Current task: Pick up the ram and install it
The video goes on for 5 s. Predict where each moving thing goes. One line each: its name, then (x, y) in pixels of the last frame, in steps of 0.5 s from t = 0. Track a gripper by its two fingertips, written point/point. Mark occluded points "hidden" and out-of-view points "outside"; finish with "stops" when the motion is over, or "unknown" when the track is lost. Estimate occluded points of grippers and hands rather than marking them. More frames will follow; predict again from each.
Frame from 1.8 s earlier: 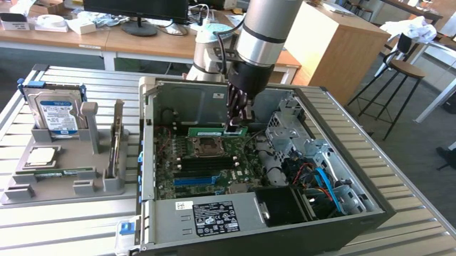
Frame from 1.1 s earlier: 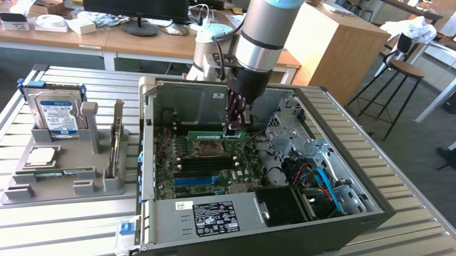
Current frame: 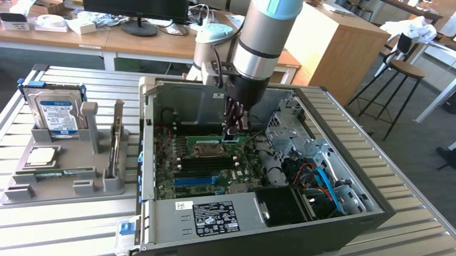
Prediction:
green RAM stick: (216, 140) (216, 141) (216, 141) (216, 142) (216, 143) (216, 144) (217, 145) (216, 146) stops
gripper: (227, 139)/(227, 139) (227, 140)/(227, 140) (227, 140)/(227, 140) (227, 140)/(227, 140) (227, 141)/(227, 141) (228, 143)/(228, 143) (228, 144)/(228, 144) (228, 144)/(228, 144) (227, 146)/(228, 146) stops

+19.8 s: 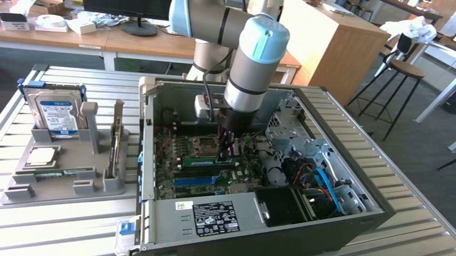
gripper: (220, 161)/(220, 161) (220, 161)/(220, 162) (220, 162)/(220, 162) (220, 162)/(220, 162) (219, 160)/(221, 164) (219, 158)/(221, 165) (219, 158)/(221, 165) (220, 155)/(222, 162) (221, 153)/(223, 160) (223, 149)/(224, 156) (224, 145)/(226, 152)

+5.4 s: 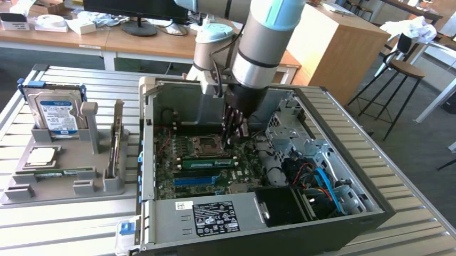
gripper: (225, 142)/(227, 149) (227, 138)/(229, 145) (228, 133)/(230, 140) (230, 127)/(232, 134) (231, 123)/(234, 130) (233, 119)/(235, 126) (234, 115)/(236, 122) (234, 115)/(236, 122) stops

